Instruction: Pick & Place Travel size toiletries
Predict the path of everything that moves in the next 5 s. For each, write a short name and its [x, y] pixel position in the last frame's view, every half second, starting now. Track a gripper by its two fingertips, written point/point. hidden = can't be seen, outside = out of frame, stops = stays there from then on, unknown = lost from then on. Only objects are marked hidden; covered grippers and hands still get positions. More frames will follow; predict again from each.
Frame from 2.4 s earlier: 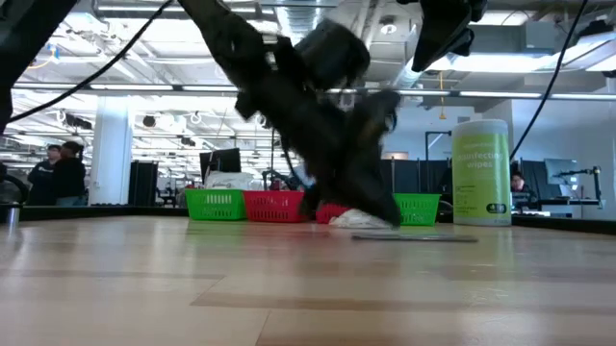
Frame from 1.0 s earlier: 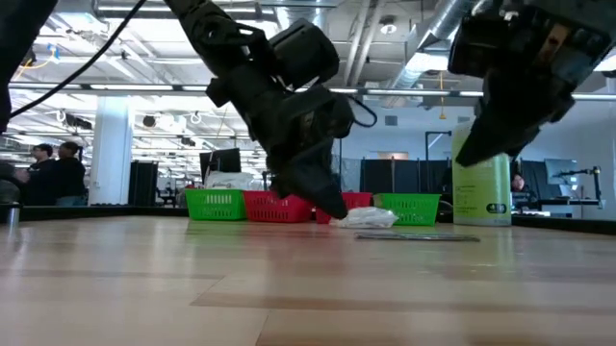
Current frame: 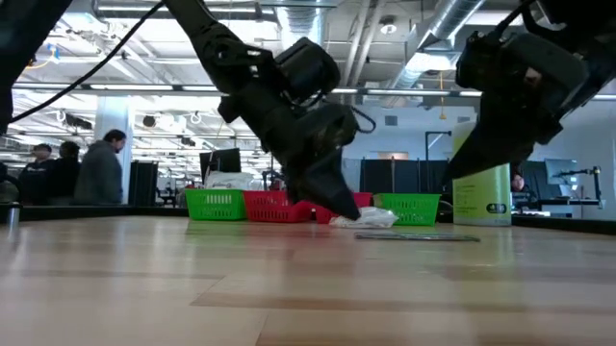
flat gray packet: [418, 237] [418, 237] [398, 236] [360, 235] [363, 235] stops
robot's left gripper: [359, 216]/[359, 216] [383, 217]/[383, 217] [354, 246]/[354, 246] [321, 202]/[321, 202] [313, 221]/[313, 221] [316, 218]/[316, 218] [316, 221]/[316, 221] [307, 230]/[307, 229] [314, 232]/[314, 232] [310, 238]/[310, 238] [316, 224]/[316, 224]
robot's right gripper: [447, 177]/[447, 177] [452, 179]/[452, 179] [450, 181]/[450, 181] [437, 178]/[437, 178] [406, 173]/[406, 181] [417, 169]/[409, 180] [415, 169]/[408, 180] [412, 169]/[405, 179] [411, 169]/[405, 179] [402, 178]/[392, 186] [401, 180]/[392, 188]

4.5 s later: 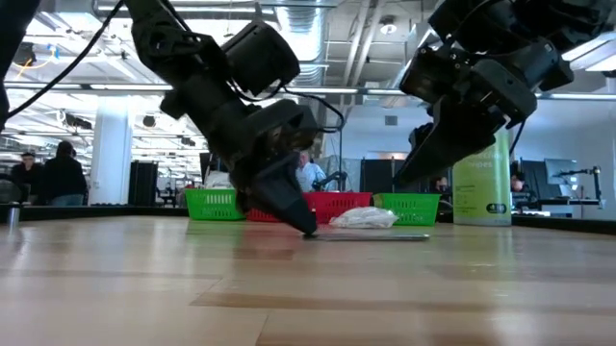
robot's left gripper: [310, 238]/[310, 238] [316, 224]/[316, 224] [322, 218]/[323, 218] [318, 224]/[318, 224] [316, 226]/[316, 226] [312, 240]/[312, 240] [304, 249]/[305, 249] [304, 240]/[305, 240] [310, 229]/[310, 229] [314, 228]/[314, 228] [317, 221]/[317, 221]

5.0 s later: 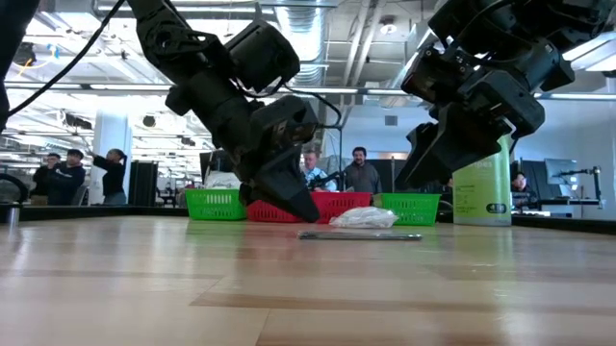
flat gray packet: [360, 235] [360, 235] [353, 234] [349, 233] [349, 233] [350, 233] [347, 231] [341, 226] [338, 209] [346, 173] [354, 137]
robot's left gripper: [317, 221]/[317, 221] [309, 230]/[309, 230] [285, 248]/[285, 247] [285, 248]/[285, 248] [286, 248]/[286, 248] [287, 247]/[287, 247] [287, 247]/[287, 247] [285, 247]/[285, 247] [285, 236]/[285, 236] [307, 137]/[307, 137] [291, 77]/[291, 77]
robot's right gripper: [407, 184]/[394, 189] [405, 184]/[393, 189] [406, 184]/[393, 188] [411, 213]/[388, 203] [382, 228]/[363, 211] [382, 237]/[361, 219] [376, 241]/[360, 219] [364, 235]/[355, 220] [363, 234]/[361, 230] [342, 182]/[341, 182] [345, 110]/[345, 110]

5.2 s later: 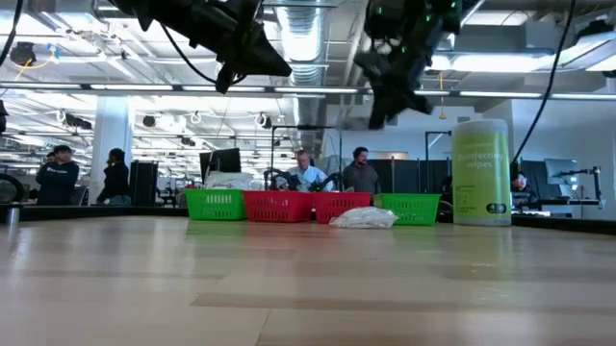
flat gray packet: [357, 123] [354, 147] [351, 172] hidden hidden hidden hidden hidden hidden hidden hidden
robot's left gripper: [291, 73]/[291, 73] [293, 70]/[293, 70] [295, 61]/[295, 61] stops
robot's right gripper: [366, 125]/[366, 125] [364, 160]/[364, 160] [367, 185]/[367, 185] [361, 190]/[361, 190] [353, 189]/[358, 189] [338, 157]/[347, 159] [331, 92]/[337, 99] [356, 94]/[358, 97] [401, 147]/[402, 148] [402, 182]/[418, 193] [368, 203]/[391, 223]

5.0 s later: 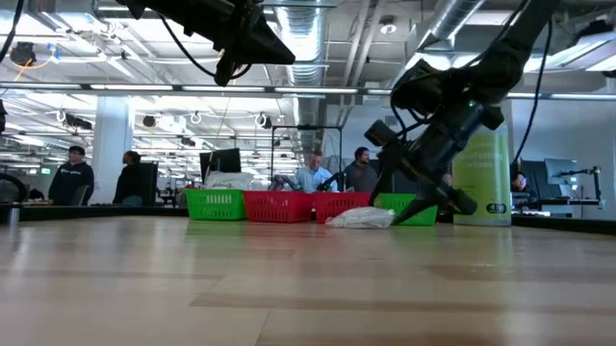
robot's left gripper: [295, 61]/[295, 61] [295, 60]/[295, 60] [295, 60]/[295, 60] [289, 74]/[289, 74] [272, 109]/[273, 108] [286, 47]/[291, 22] [282, 37]/[288, 5] outside outside outside outside
robot's right gripper: [368, 203]/[391, 223] [358, 214]/[376, 230] [367, 223]/[372, 228] [363, 165]/[364, 165] [375, 6]/[375, 6] outside outside outside outside outside outside

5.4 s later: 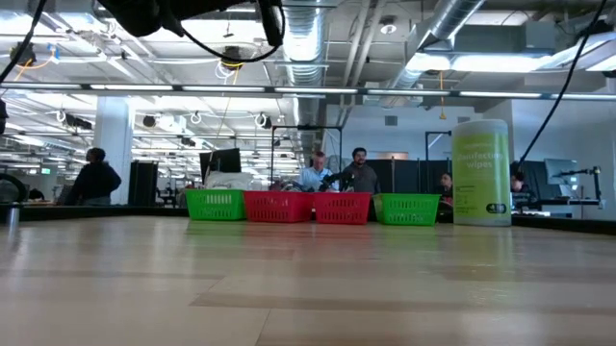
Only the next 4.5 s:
white plastic-wrapped pouch: hidden hidden hidden hidden hidden hidden hidden [321, 38] [297, 58] [283, 78]
robot's left gripper: outside outside outside outside outside outside outside [305, 35]/[307, 4] [285, 93]/[293, 74] [243, 90]/[243, 90]
robot's right gripper: outside outside outside outside outside outside outside outside [305, 31]/[305, 31] [289, 71]/[289, 71]

